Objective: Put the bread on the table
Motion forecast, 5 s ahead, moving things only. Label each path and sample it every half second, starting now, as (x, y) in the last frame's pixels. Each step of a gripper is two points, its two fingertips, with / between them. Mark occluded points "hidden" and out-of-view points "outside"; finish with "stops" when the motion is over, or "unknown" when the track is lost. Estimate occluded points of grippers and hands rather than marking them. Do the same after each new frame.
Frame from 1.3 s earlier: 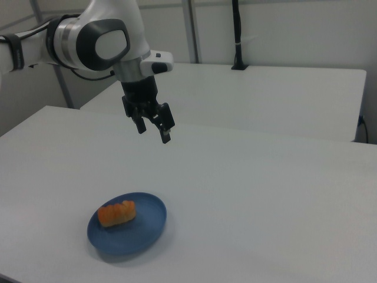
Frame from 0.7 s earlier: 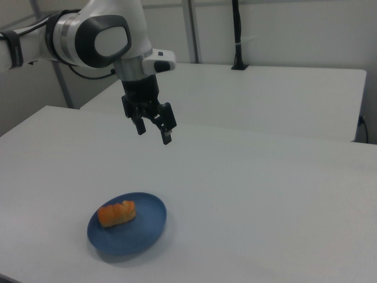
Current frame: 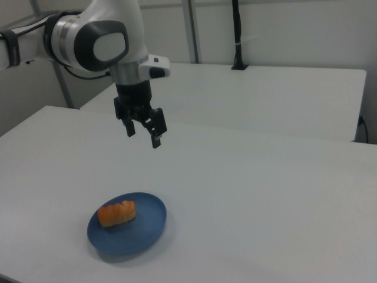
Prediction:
golden bread roll: (117, 213) (117, 213) (117, 213) (116, 213) (112, 212) (120, 200) (147, 174) (213, 200) (254, 234) (264, 261) (265, 263)
gripper: (157, 146)/(134, 136) (126, 175)/(110, 162) (115, 208)/(110, 191) (120, 217)/(117, 200) (120, 218)/(118, 213) (108, 196)/(107, 194) (143, 164)/(140, 162) (225, 198)/(219, 197) (268, 245)/(260, 244) (278, 264)/(258, 263) (286, 265)/(249, 262)

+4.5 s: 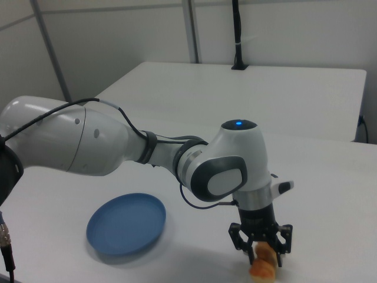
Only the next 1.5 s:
gripper: (279, 264)/(256, 263) (287, 265)/(249, 262) (274, 224)/(240, 218) (192, 156)/(164, 148)

